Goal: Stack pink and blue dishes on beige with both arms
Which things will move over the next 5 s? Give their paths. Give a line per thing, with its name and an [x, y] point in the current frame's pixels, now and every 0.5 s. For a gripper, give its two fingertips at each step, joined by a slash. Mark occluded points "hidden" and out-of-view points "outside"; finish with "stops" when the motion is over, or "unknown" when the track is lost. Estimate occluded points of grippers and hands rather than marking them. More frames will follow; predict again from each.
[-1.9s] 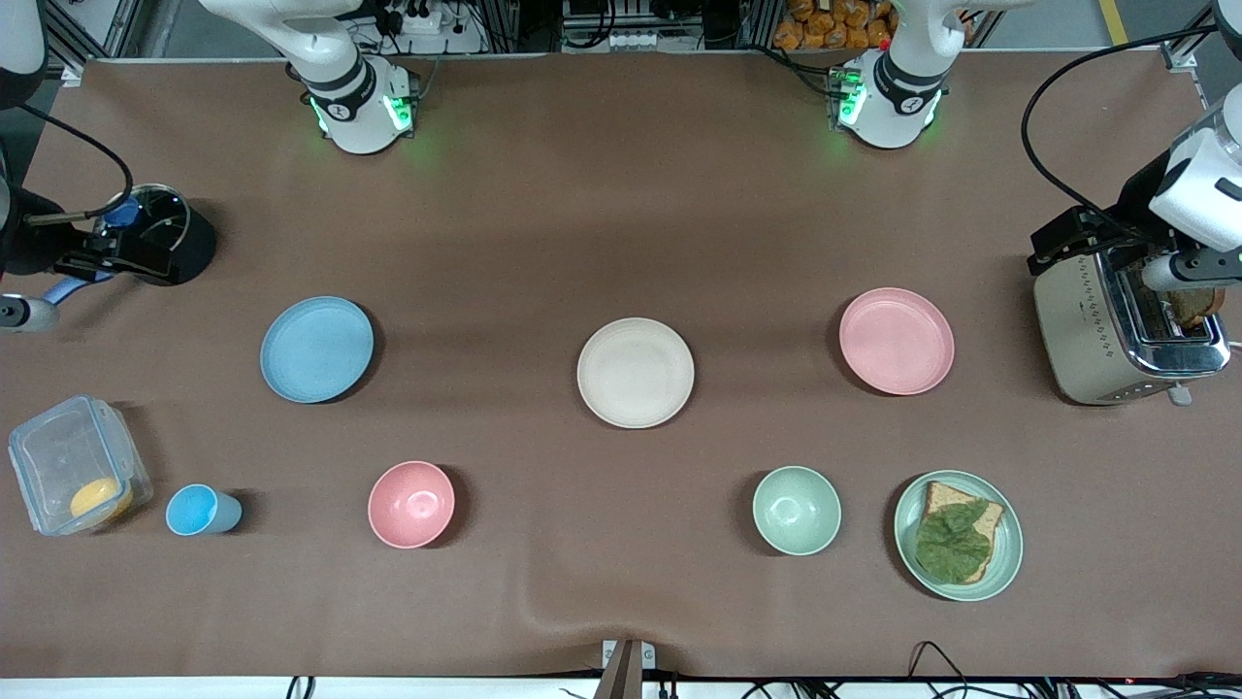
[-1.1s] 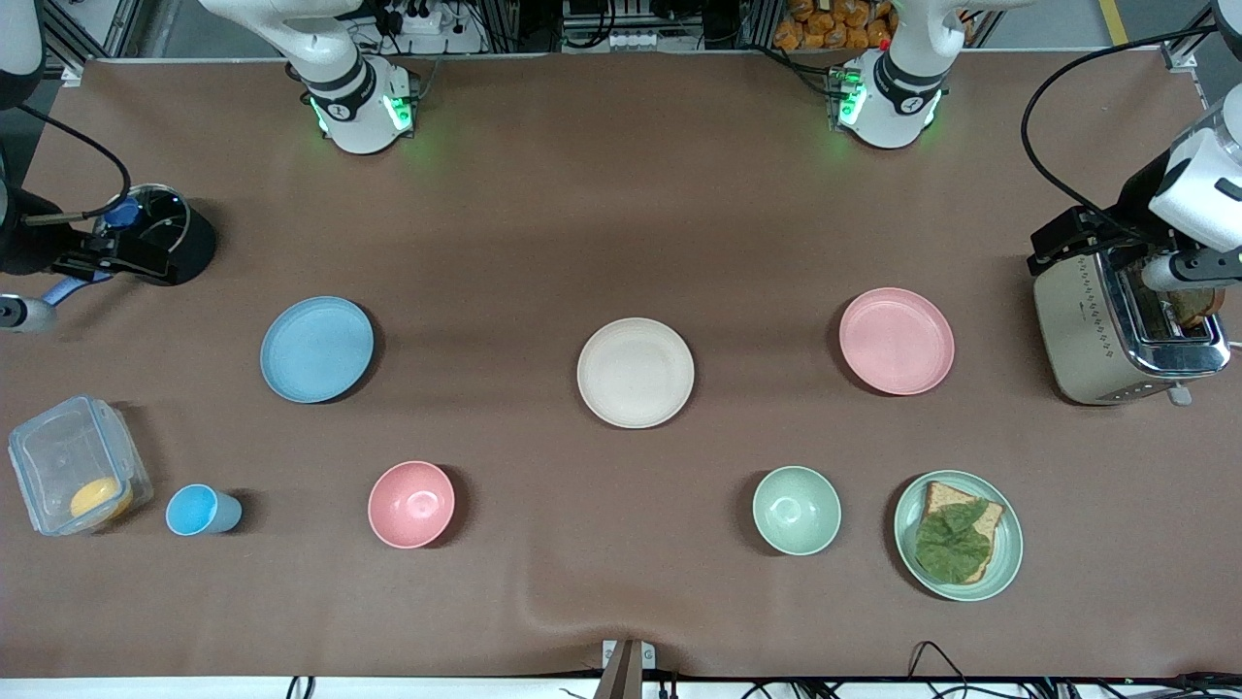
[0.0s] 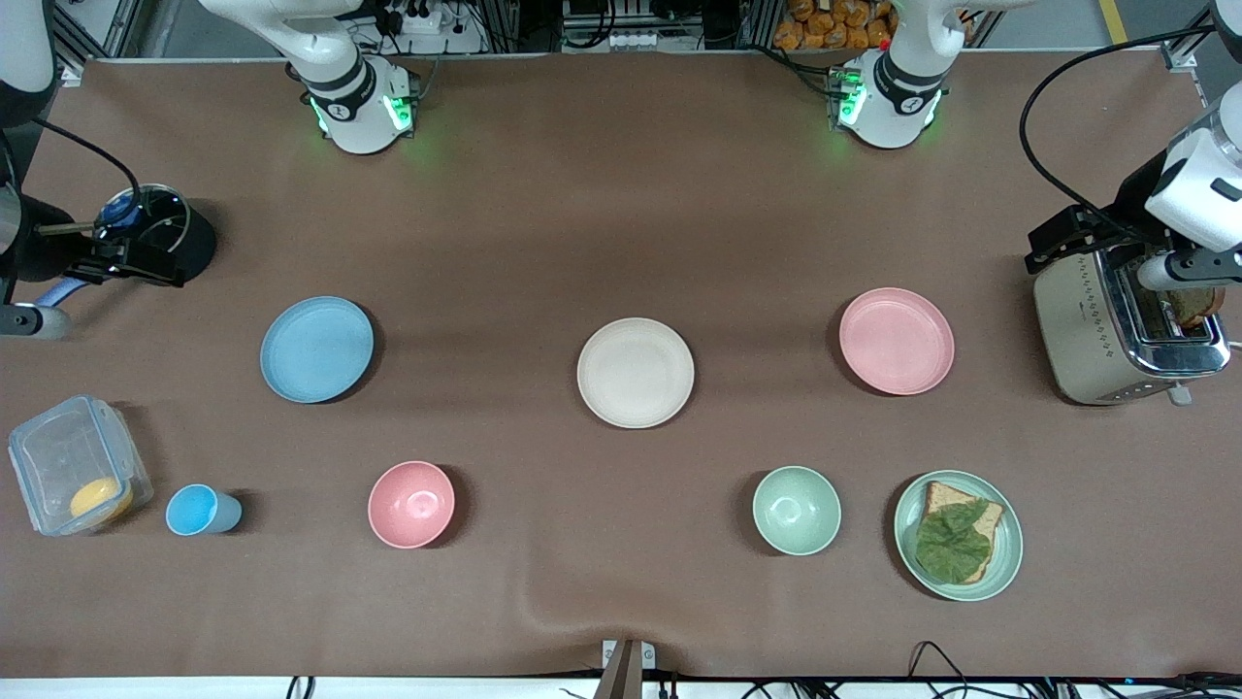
blue plate: [316, 349] [316, 349] [316, 349] [316, 349] [316, 349] [318, 352] [319, 355] [317, 356] [288, 340] [273, 322] [266, 311]
pink plate: [897, 340] [897, 340] [897, 340] [897, 340] [897, 340] [897, 340] [897, 340] [897, 340] [901, 345] [911, 354] [923, 361]
robot's left gripper: [1032, 267]/[1105, 263] [1023, 269]/[1096, 265] [1001, 284]/[1071, 280] [960, 327]/[1022, 325] [938, 341]/[994, 340] [947, 336]/[997, 332] [943, 335]/[983, 331] [934, 334]/[954, 333] [946, 337]/[948, 337] [961, 346]/[963, 346] [989, 356]/[990, 356]
robot's right gripper: [108, 278]/[182, 280] [109, 278]/[183, 280] [109, 279]/[183, 281] [135, 316]/[197, 321] [203, 373]/[249, 367] [245, 377]/[285, 367] [262, 375]/[286, 368] [268, 371]/[270, 370] [228, 365]/[230, 364] [215, 344]/[217, 343] [200, 328]/[202, 327]

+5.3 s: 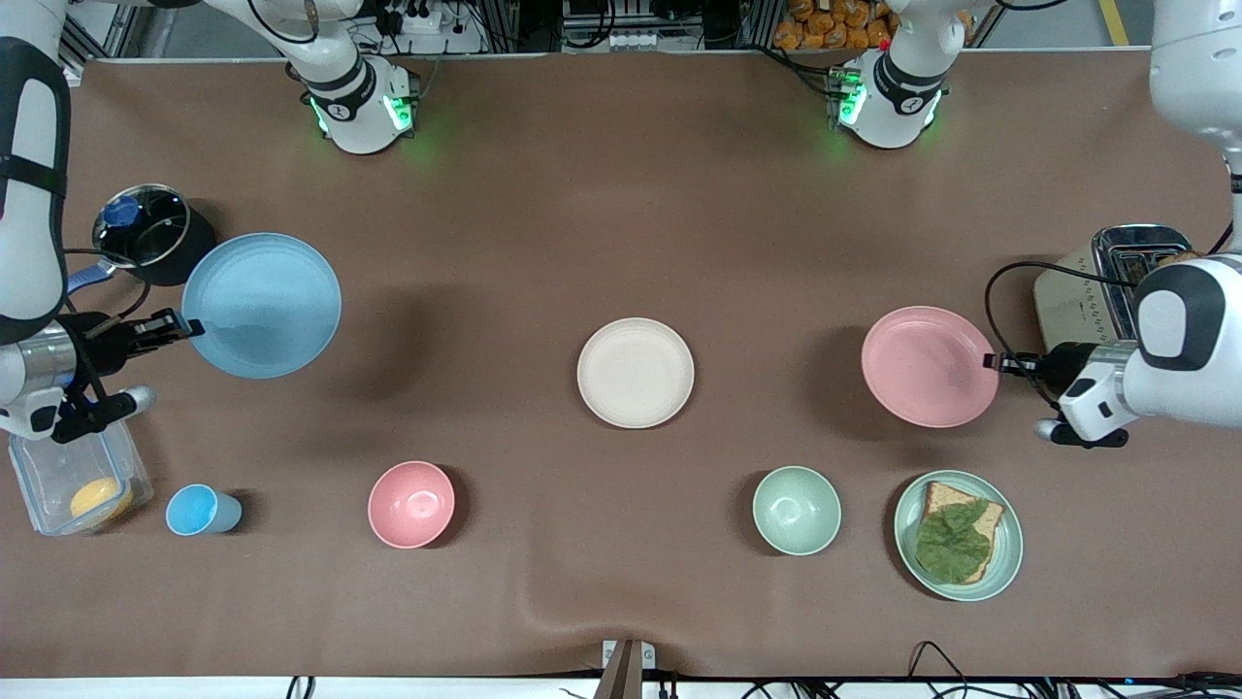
blue plate: [262, 305] [262, 305] [264, 305] [267, 305] [344, 318] [465, 340] [586, 362] [624, 367] stops
pink plate: [930, 365] [766, 353] [700, 359] [654, 369] [637, 373] stops
robot's left gripper: [985, 361]/[987, 361] [825, 341]/[827, 341] [713, 354]/[716, 354] [699, 356]/[706, 355] [692, 384]/[736, 385] [818, 405]/[880, 415] [937, 353]/[1013, 367] [1000, 305]/[1075, 315] [1001, 303]/[1077, 314] [1019, 305]/[1096, 314] [1027, 307]/[1105, 315]
robot's right gripper: [200, 328]/[202, 327] [199, 328]/[201, 327] [198, 327]/[200, 327] [199, 328]/[201, 327] [256, 336]/[258, 335] [436, 371]/[438, 370] [539, 373]/[541, 372] [568, 366]/[571, 365] [557, 382]/[594, 375] [448, 408]/[498, 406] [269, 415]/[325, 413]

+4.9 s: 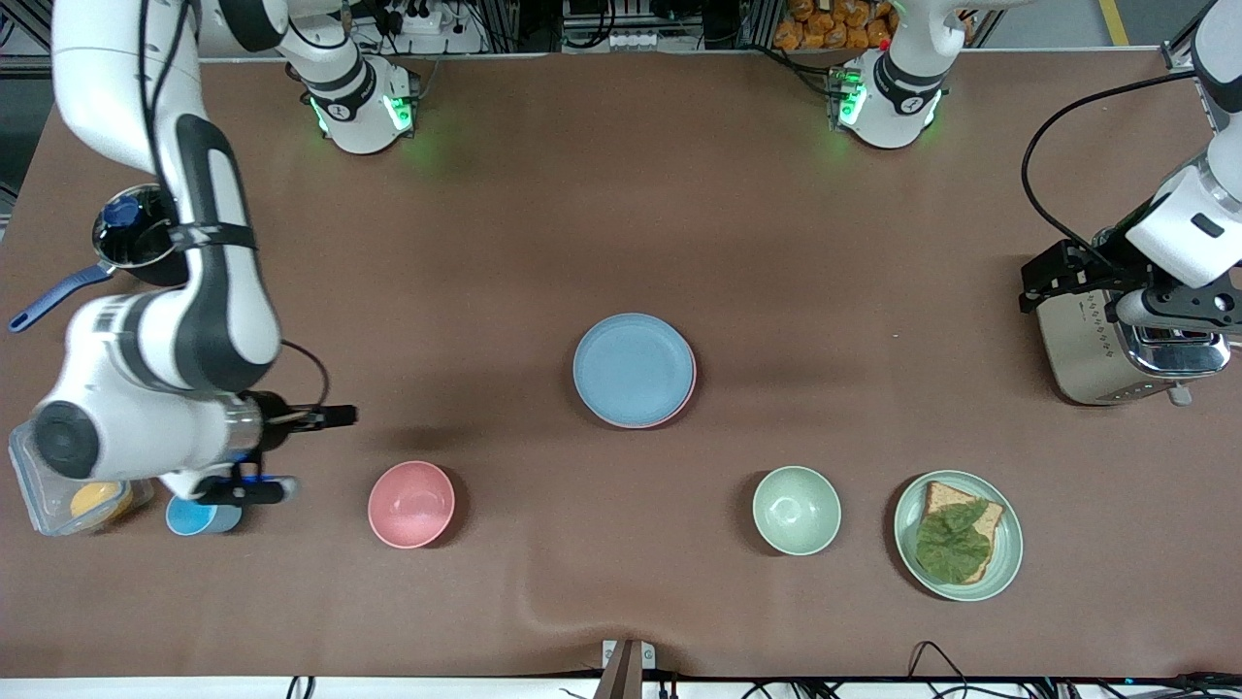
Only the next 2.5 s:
robot's right gripper: [294, 416]/[349, 414] [178, 371]/[242, 373] [138, 308]/[209, 313] [102, 291]/[174, 301] stops

